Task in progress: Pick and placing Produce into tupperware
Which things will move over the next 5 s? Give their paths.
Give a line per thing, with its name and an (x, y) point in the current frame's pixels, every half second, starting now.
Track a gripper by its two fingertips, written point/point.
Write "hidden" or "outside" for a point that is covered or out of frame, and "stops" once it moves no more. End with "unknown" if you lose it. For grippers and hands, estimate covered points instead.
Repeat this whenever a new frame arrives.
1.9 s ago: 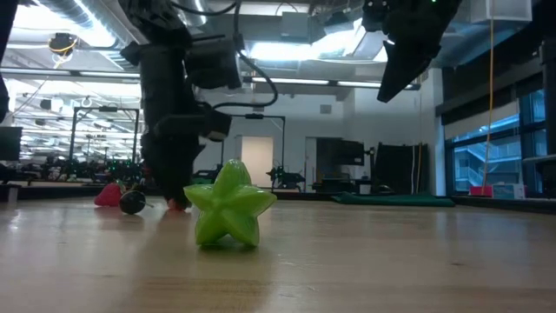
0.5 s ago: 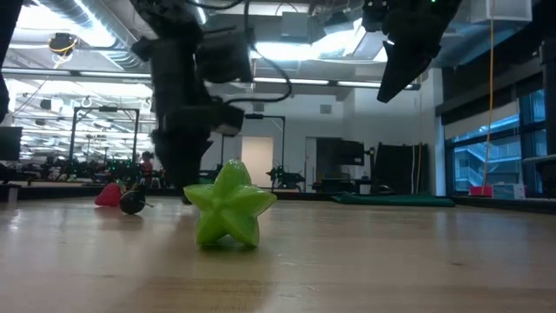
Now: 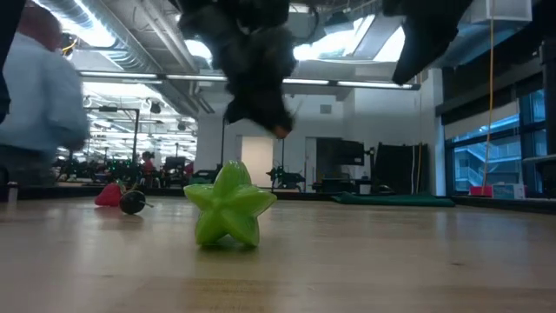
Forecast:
small orange-red fruit with green stem: (281, 130) (341, 136) (375, 180) (368, 205) stops
robot's left gripper: (285, 136)/(290, 131) (346, 145)/(351, 140) (371, 191)/(377, 186) (363, 208)/(372, 202) (362, 196)/(374, 182) (299, 115)/(306, 107) (217, 161)/(222, 157) (192, 179)/(193, 177) stops
robot's right gripper: (395, 84)/(397, 87) (396, 61)/(400, 68) (395, 60)/(399, 67) (395, 60)/(399, 67) (396, 61)/(400, 68) (392, 69)/(394, 74) (374, 125)/(369, 121) (358, 150)/(350, 147) (361, 153)/(356, 148) (367, 156)/(360, 150) (366, 159)/(360, 152)

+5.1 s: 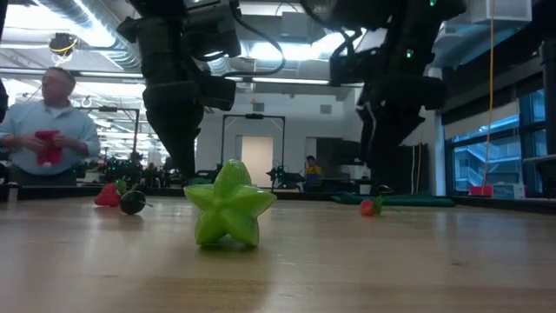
small orange-red fruit with green stem: (370, 207) (370, 207) (370, 207) (369, 207) (372, 207) (381, 207) (414, 151) hidden hidden hidden hidden
robot's right gripper: (370, 167)/(362, 161) (381, 209)/(367, 197) (377, 215)/(365, 210) (375, 213)/(367, 211) (374, 213)/(369, 212) (375, 213)/(371, 212) (394, 162)/(393, 167) (524, 70)/(525, 84) outside outside outside

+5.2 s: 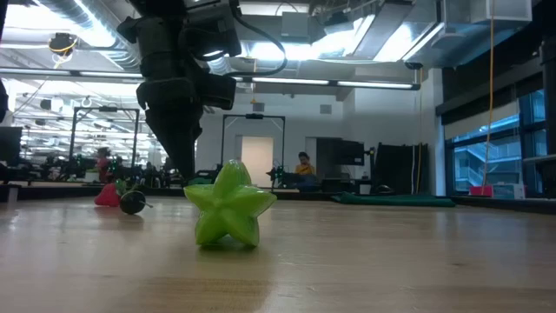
dark cherry: (132, 203) (132, 203) (132, 203) (132, 203) (132, 203) (132, 203) (132, 203) (133, 203) (134, 203) (153, 193) (242, 143)
robot's left gripper: (192, 179)/(190, 178) (196, 178)/(194, 176) (189, 179)/(174, 176) (151, 184)/(117, 181) (158, 186)/(128, 183) (144, 213)/(113, 213) (146, 213)/(115, 214) (148, 213)/(123, 215) (144, 213)/(132, 214) (146, 205)/(136, 205) (242, 144)/(239, 143)
robot's right gripper: outside (531, 61)/(526, 68) (374, 71)/(378, 74) (368, 109)/(374, 109) (368, 109)/(374, 109) (368, 109)/(374, 109) (368, 109)/(374, 109) (368, 109)/(374, 109) (369, 109)/(374, 109) (369, 109)/(374, 109) (374, 94)/(379, 96)

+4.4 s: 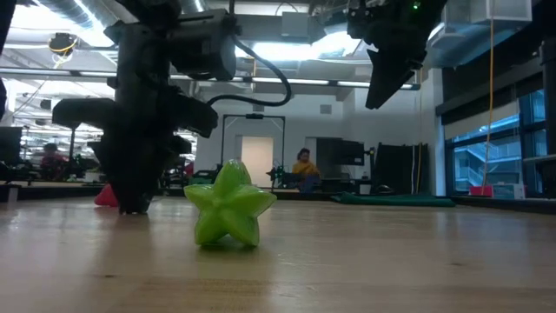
dark cherry: (135, 203) (224, 153) (302, 123) (341, 171) (359, 199) (353, 206) (348, 207) stops
robot's left gripper: (142, 211)/(131, 212) (220, 157)/(215, 156) (311, 126)/(313, 123) (354, 187)/(359, 185) (356, 196)/(363, 193) (330, 161)/(336, 155) (241, 97)/(243, 91) (200, 116)/(197, 112) (176, 128)/(169, 125) stops
robot's right gripper: (369, 109)/(374, 109) (371, 102)/(376, 103) (385, 47)/(393, 58) (386, 43)/(393, 55) (388, 46)/(396, 57) (393, 49)/(400, 60) (381, 53)/(380, 64) (357, 130)/(352, 130) (361, 181)/(346, 178) (371, 190)/(337, 179) (360, 188)/(328, 179)

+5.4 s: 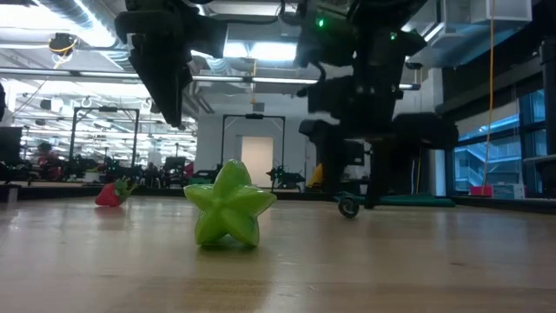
dark cherry: (348, 207) (347, 207) (355, 209) (398, 143) (433, 91) hidden hidden hidden hidden hidden hidden
robot's left gripper: (178, 127)/(174, 123) (178, 127)/(174, 123) (178, 127)/(174, 123) (182, 127)/(177, 124) (188, 130)/(185, 127) (203, 129)/(200, 127) (202, 129)/(199, 126) (204, 128)/(201, 125) (208, 127)/(206, 124) (208, 127)/(205, 124) (200, 129)/(195, 124)
robot's right gripper: (367, 205)/(329, 196) (366, 218)/(339, 211) (358, 216)/(343, 212) (373, 180)/(360, 179) (453, 78)/(451, 87) outside outside outside outside (433, 18)/(436, 44) (379, 59)/(385, 72)

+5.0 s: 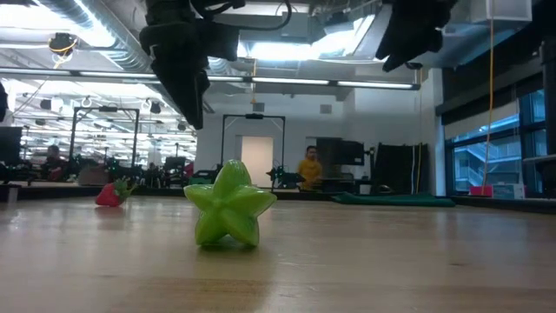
red strawberry: (112, 195) (112, 195) (112, 195) (112, 195) (112, 195) (126, 189) (162, 173) (239, 149) (316, 125) (346, 144) (363, 173)
robot's left gripper: (200, 129)/(195, 124) (158, 141)/(151, 139) (115, 175)/(106, 178) (110, 196)/(99, 203) (112, 205)/(103, 210) (122, 203)/(118, 205) (164, 182)/(162, 181) (263, 115)/(264, 110) (327, 120)/(331, 113) (382, 158)/(388, 151) (371, 191)/(378, 187)
robot's right gripper: (379, 59)/(385, 72) (353, 95)/(359, 100) (351, 102)/(357, 107) (350, 98)/(355, 106) (350, 98)/(355, 106) (350, 98)/(355, 106) (350, 98)/(355, 106) (360, 61)/(365, 74) (382, 18)/(385, 36) (387, 29)/(391, 47) (390, 32)/(393, 48)

